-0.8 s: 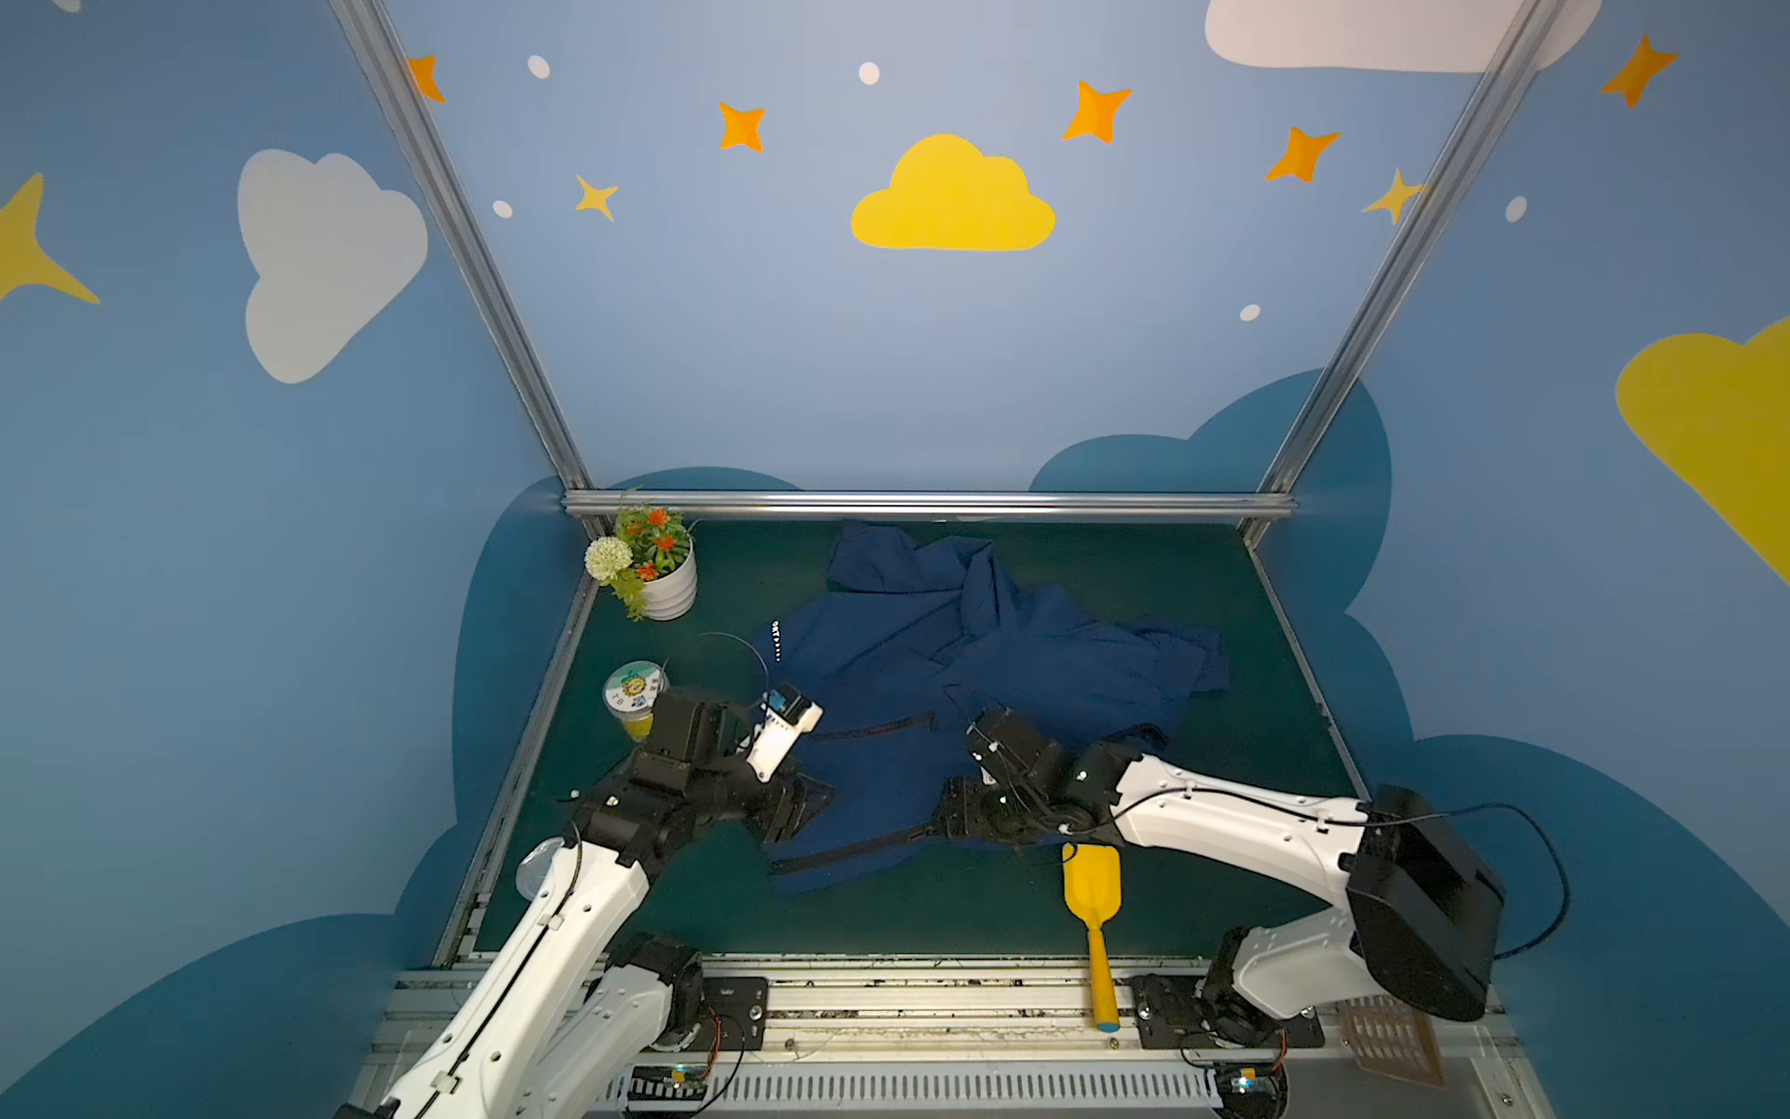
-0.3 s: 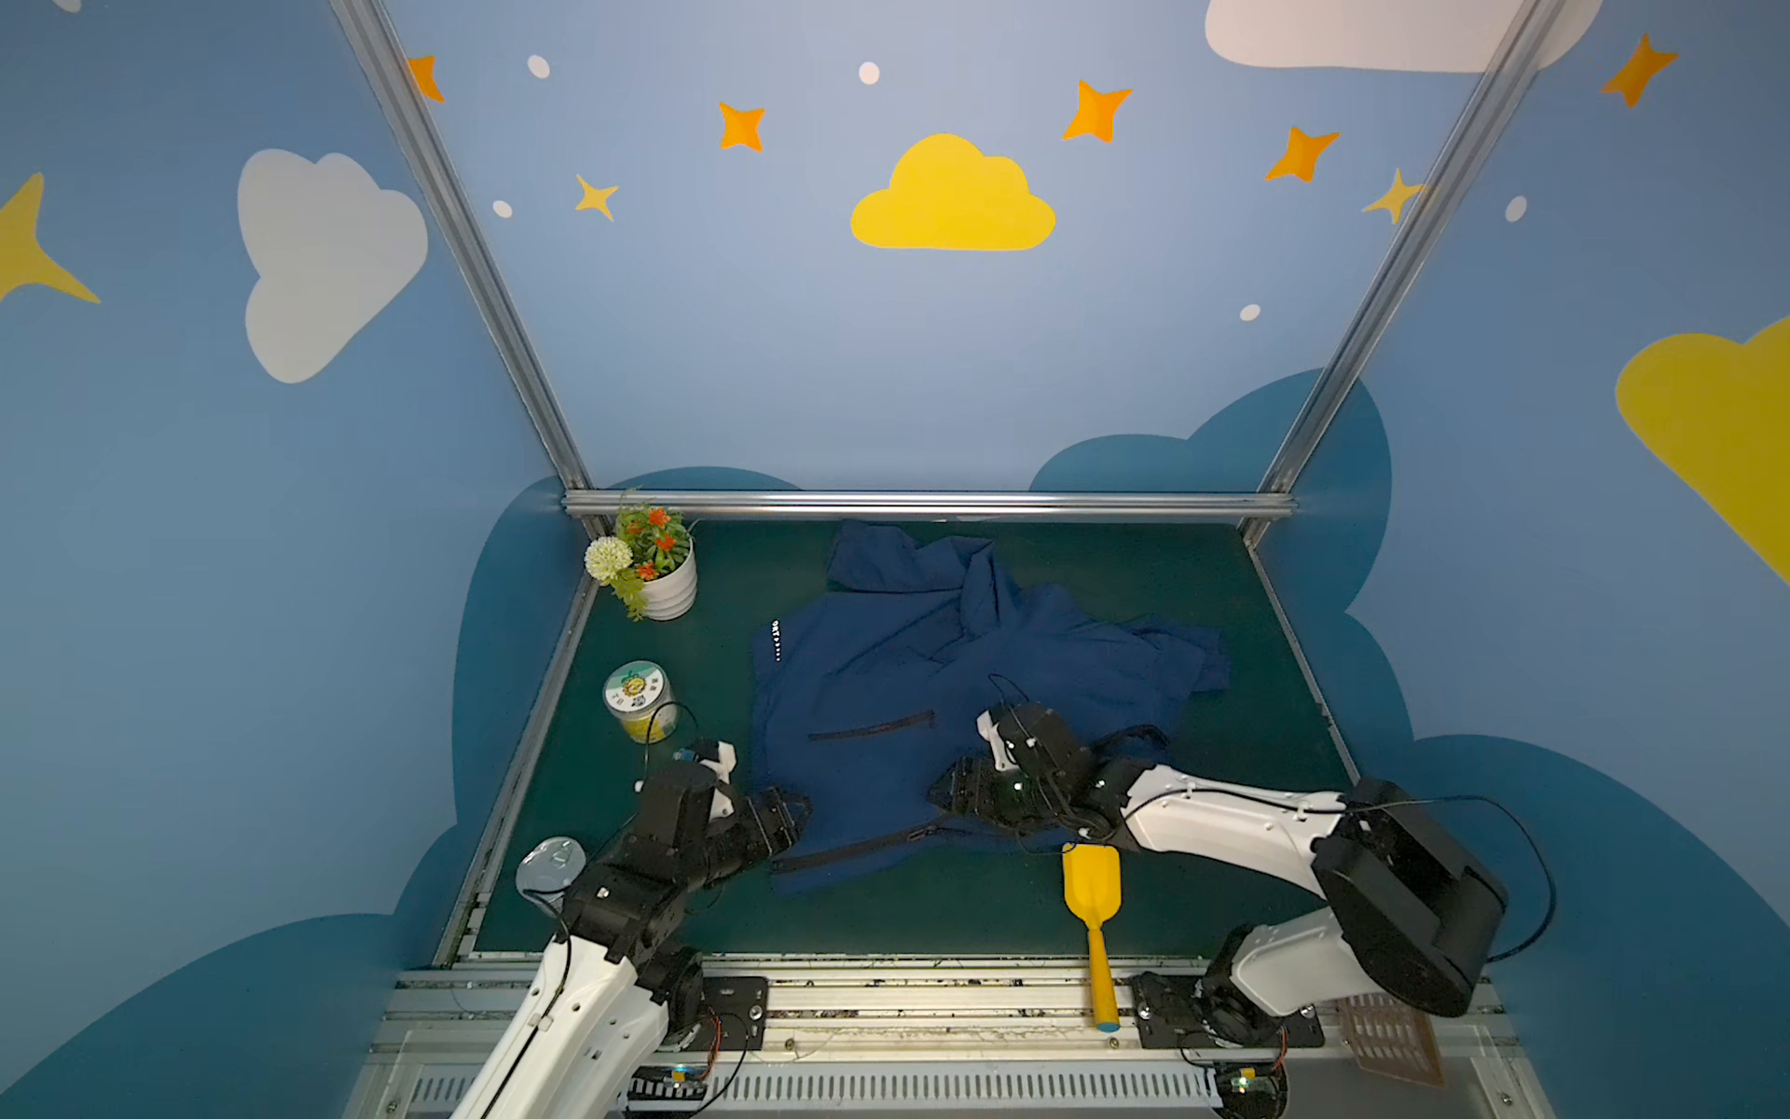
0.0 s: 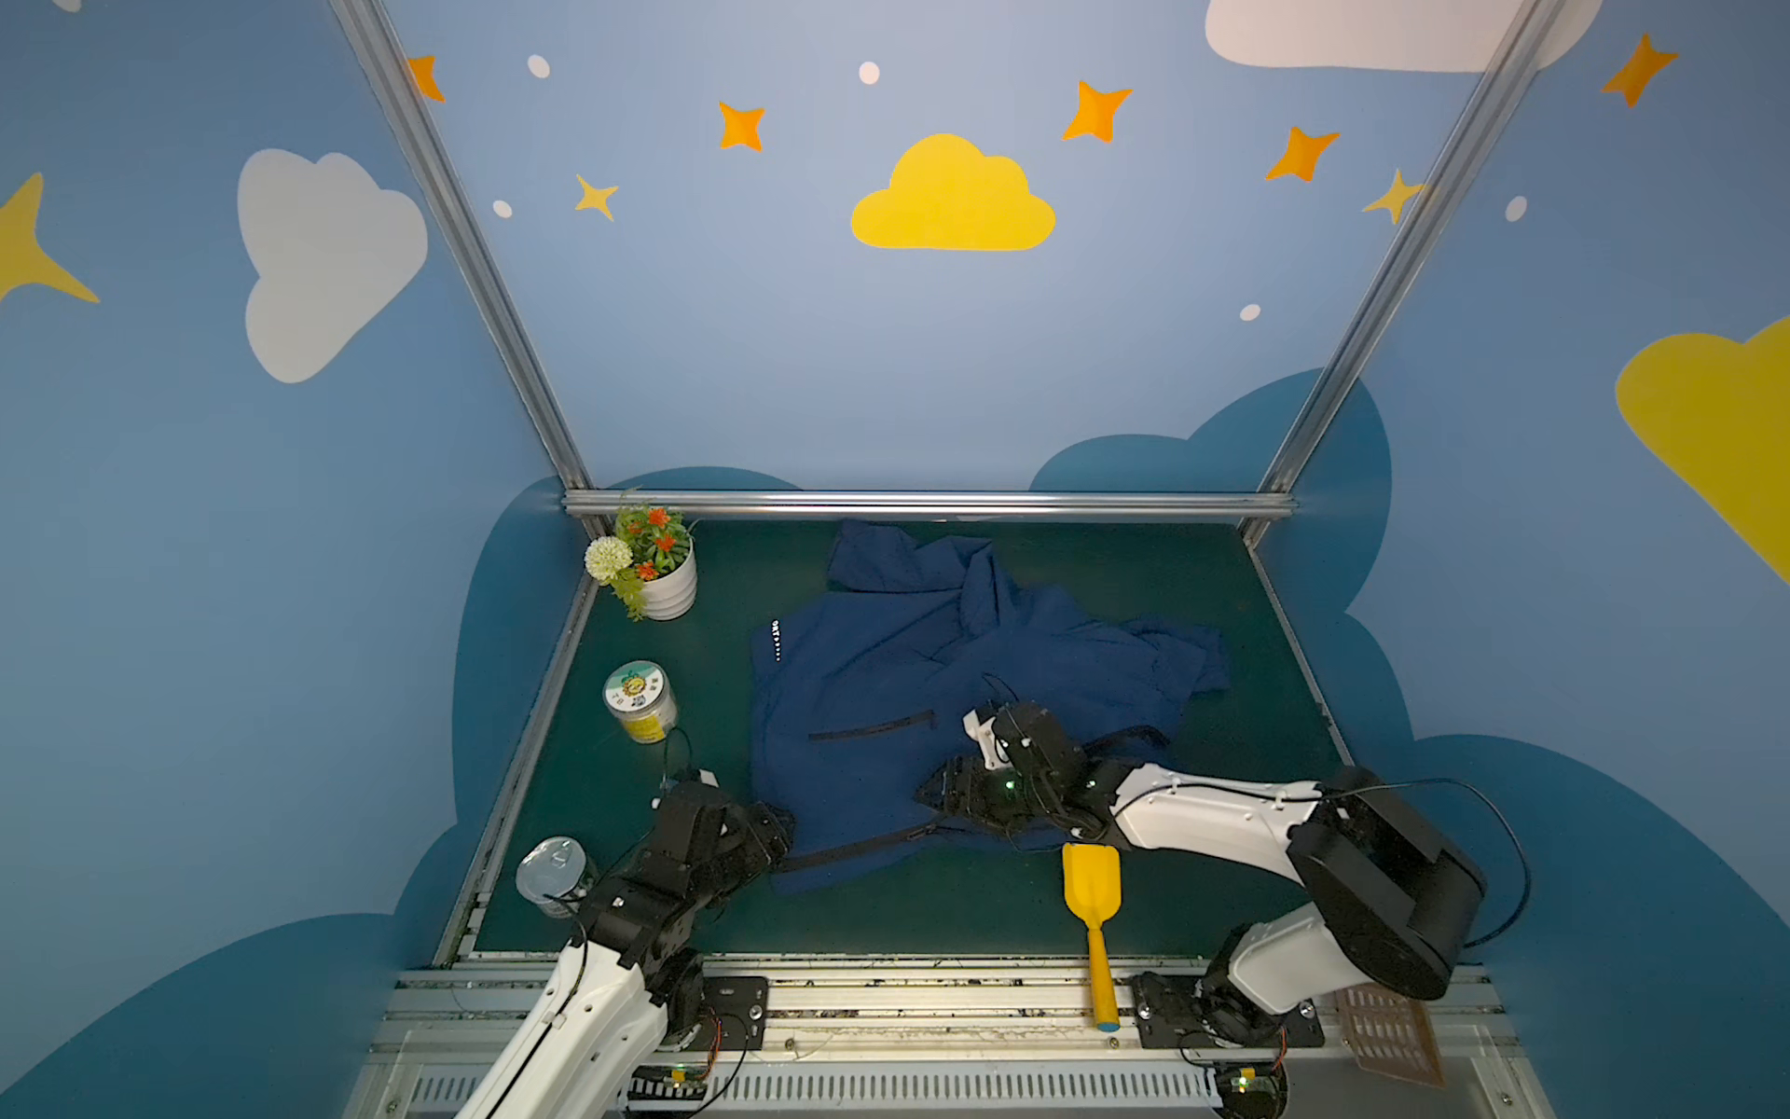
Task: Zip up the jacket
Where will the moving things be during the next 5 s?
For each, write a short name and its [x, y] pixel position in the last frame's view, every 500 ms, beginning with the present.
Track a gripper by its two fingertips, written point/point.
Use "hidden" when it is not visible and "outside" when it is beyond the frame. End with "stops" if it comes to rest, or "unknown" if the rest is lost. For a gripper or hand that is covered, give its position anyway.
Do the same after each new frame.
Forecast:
left gripper: [789, 822]/[778, 859] [786, 834]/[780, 850] [786, 825]/[780, 839] [794, 803]/[786, 820] stops
right gripper: [929, 811]/[934, 775] [945, 814]/[948, 794] [909, 839]/[912, 820] [909, 836]/[912, 820] [909, 848]/[909, 834] [906, 853]/[906, 839] [912, 848]/[912, 834] [926, 845]/[926, 831] stops

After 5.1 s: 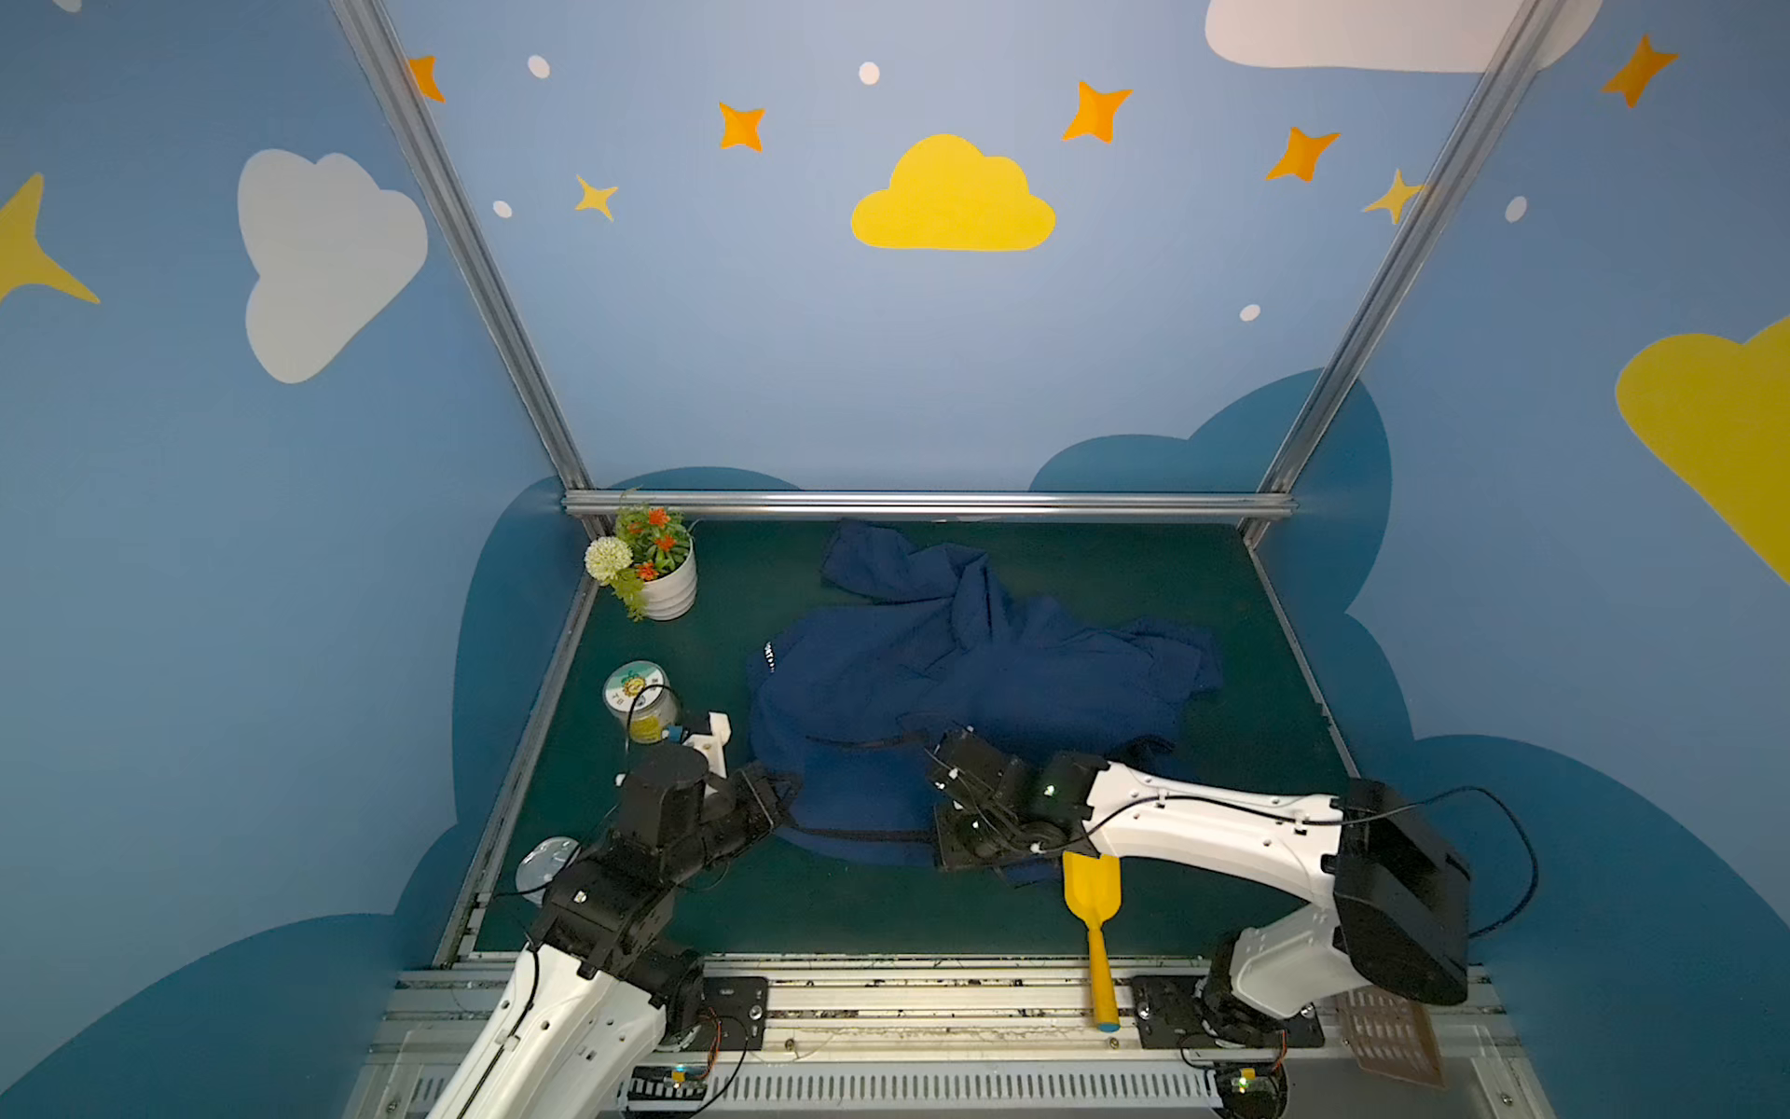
left gripper: [794, 789]/[786, 808] [783, 792]/[775, 811] [775, 792]/[769, 811] [755, 775]/[752, 792] [738, 753]/[736, 767] [733, 781]/[727, 794] [732, 772]/[737, 793] [724, 712]/[747, 752] [750, 699]/[760, 739] [764, 707]/[766, 739] [764, 694]/[766, 727]
right gripper: [937, 842]/[937, 828] [965, 820]/[965, 808] [1018, 806]/[1018, 794] [1085, 747]/[1085, 736] [1163, 674]/[1163, 663] [1183, 775]/[1183, 764] [1210, 781]/[1221, 760] [1224, 769]/[1255, 727] [1186, 773]/[1203, 730] [1143, 740]/[1149, 702] [1141, 725]/[1147, 688]

